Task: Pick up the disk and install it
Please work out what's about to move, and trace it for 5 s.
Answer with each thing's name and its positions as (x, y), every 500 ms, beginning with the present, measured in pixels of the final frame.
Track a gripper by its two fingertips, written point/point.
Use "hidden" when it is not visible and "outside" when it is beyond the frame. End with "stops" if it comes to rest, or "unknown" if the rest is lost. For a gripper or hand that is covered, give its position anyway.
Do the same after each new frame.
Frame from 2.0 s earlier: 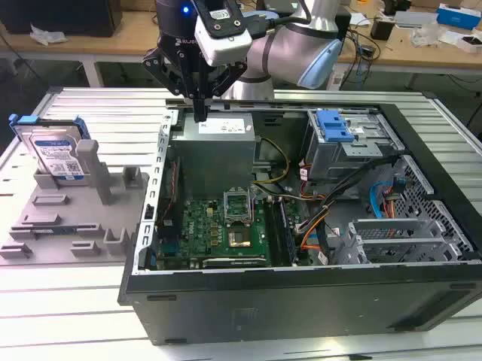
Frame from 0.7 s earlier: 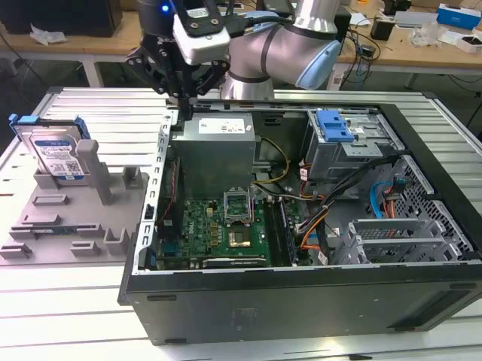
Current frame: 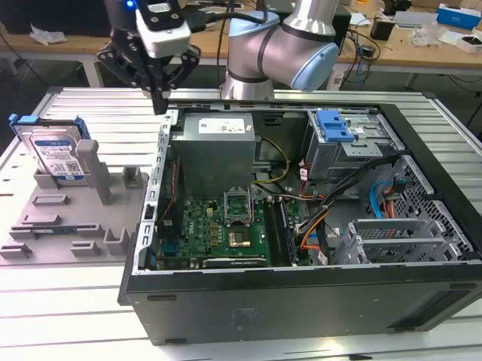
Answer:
gripper: (161, 129)/(161, 129) (136, 127)/(136, 127) (115, 127)/(115, 127) (99, 127)/(99, 127) (87, 126)/(86, 126) (71, 125)/(71, 125) (67, 125)/(66, 125) stops

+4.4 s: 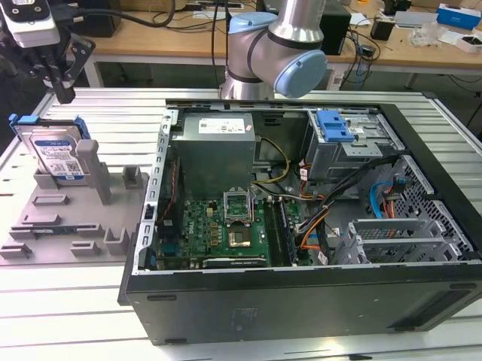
gripper: (66, 125)/(66, 125) (66, 125)/(65, 125) (65, 126)/(64, 126) (65, 126)/(64, 126) (69, 124)/(59, 127) (73, 121)/(53, 129) (72, 121)/(53, 130) (75, 118)/(49, 133) (74, 118)/(51, 134) (74, 119)/(53, 136) (74, 121)/(55, 138)

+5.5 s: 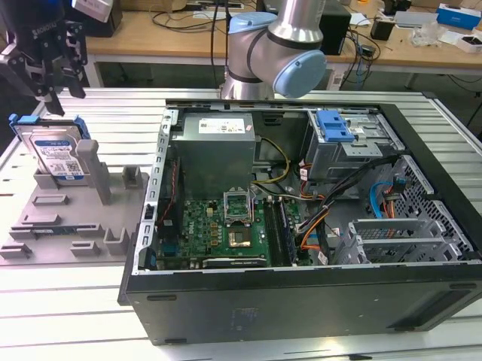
gripper: (76, 121)/(59, 139) (79, 121)/(64, 139) (79, 119)/(64, 137) (79, 119)/(65, 137) (77, 119)/(67, 137) (78, 121)/(70, 139) (71, 121)/(65, 139) (65, 122)/(58, 140) (53, 125)/(44, 143) (32, 128)/(23, 146) (32, 131)/(23, 149)

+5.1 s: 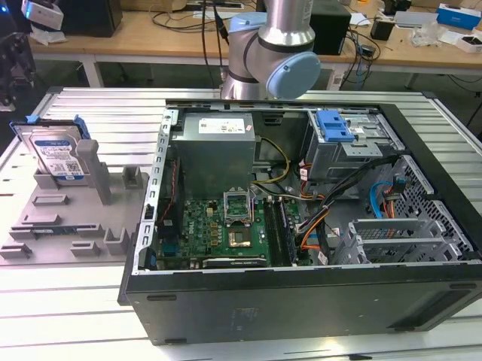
gripper: (32, 132)/(23, 150) (35, 135)/(26, 153) (37, 138)/(28, 157) (39, 141)/(30, 159) (40, 142)/(31, 160) (40, 143)/(31, 161) (40, 144)/(32, 162) (41, 145)/(33, 163) (41, 146)/(33, 164) (42, 148)/(34, 166) (43, 150)/(35, 168)

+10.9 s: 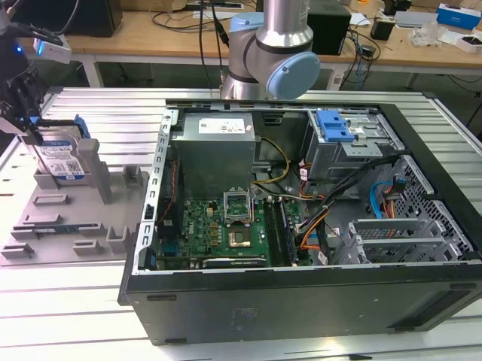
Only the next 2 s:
hard disk in blue caddy: (55, 151) (53, 144) (50, 137) (48, 129) (45, 122)
gripper: (42, 158)/(38, 168) (39, 153)/(35, 164) (34, 145)/(30, 156) (29, 137)/(24, 148) (23, 128)/(18, 138)

